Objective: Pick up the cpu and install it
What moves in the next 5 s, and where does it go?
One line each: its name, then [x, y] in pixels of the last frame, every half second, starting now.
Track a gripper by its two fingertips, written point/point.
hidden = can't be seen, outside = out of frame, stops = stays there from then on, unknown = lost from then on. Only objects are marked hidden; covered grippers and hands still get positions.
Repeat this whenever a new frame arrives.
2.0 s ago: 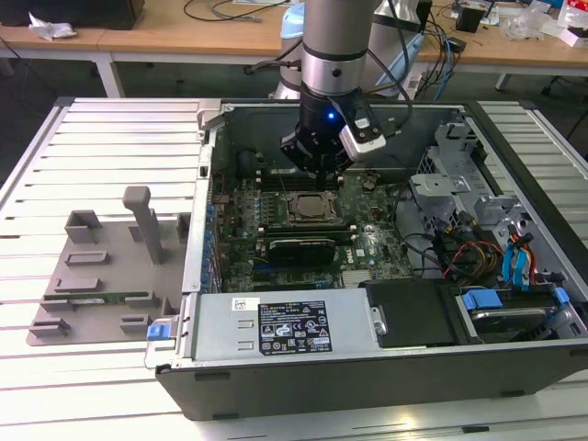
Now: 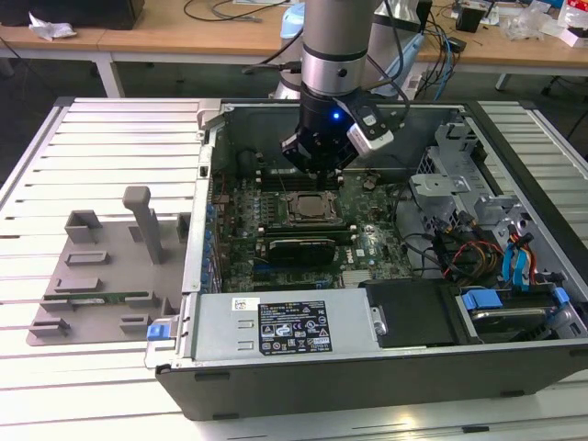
gripper: [319, 193]/[319, 193] [319, 192]/[319, 192] [320, 188]/[319, 188] [320, 186]/[319, 186] [320, 185]/[319, 185] [302, 185]/[301, 185] [298, 185]/[298, 185] [293, 184]/[292, 184] [290, 184]/[290, 184] [286, 182]/[286, 182] [280, 178]/[280, 178]

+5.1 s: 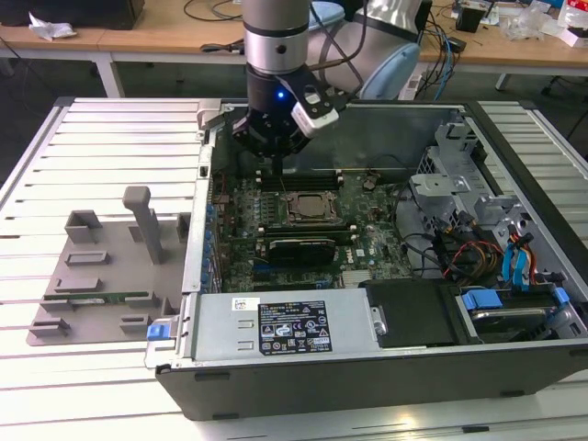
thin metal CPU socket lever: [282, 182] [282, 182] [282, 182] [284, 181] [287, 181] [294, 181] [303, 183] stops
gripper: [278, 178]/[278, 178] [269, 177]/[268, 177] [268, 173]/[268, 173] [272, 173]/[272, 173] [278, 173]/[278, 173] [287, 173]/[286, 173] [292, 173]/[292, 173] [296, 174]/[296, 174] [296, 177]/[296, 177] [297, 180]/[296, 180] [297, 182]/[297, 182]

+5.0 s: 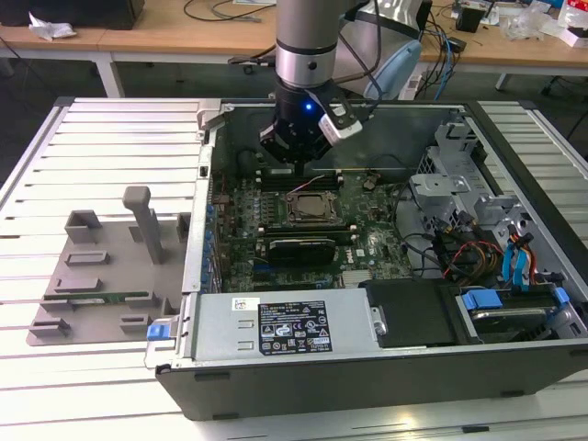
gripper: [297, 182]/[297, 182] [298, 185]/[298, 185] [299, 187]/[299, 187] [302, 187]/[302, 187] [308, 189]/[308, 189] [313, 191]/[312, 191] [316, 195]/[315, 195] [318, 197]/[318, 197] stops

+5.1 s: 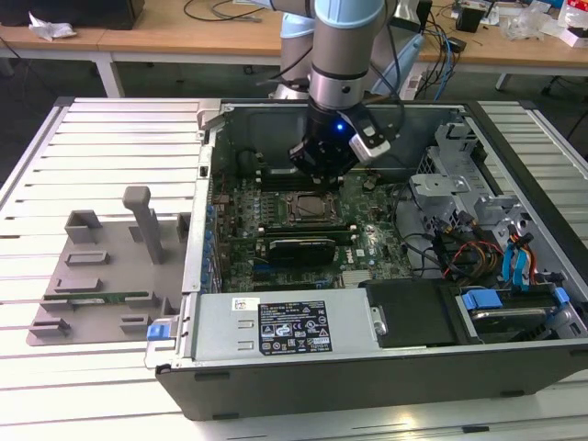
gripper: [322, 196]/[322, 196] [323, 201]/[322, 201] [324, 208]/[323, 208] [325, 206]/[324, 206] [325, 205]/[324, 205] [325, 201]/[325, 202] [326, 197]/[326, 197] [326, 196]/[326, 196] [326, 196]/[326, 196] [327, 199]/[326, 199] [328, 209]/[328, 209]

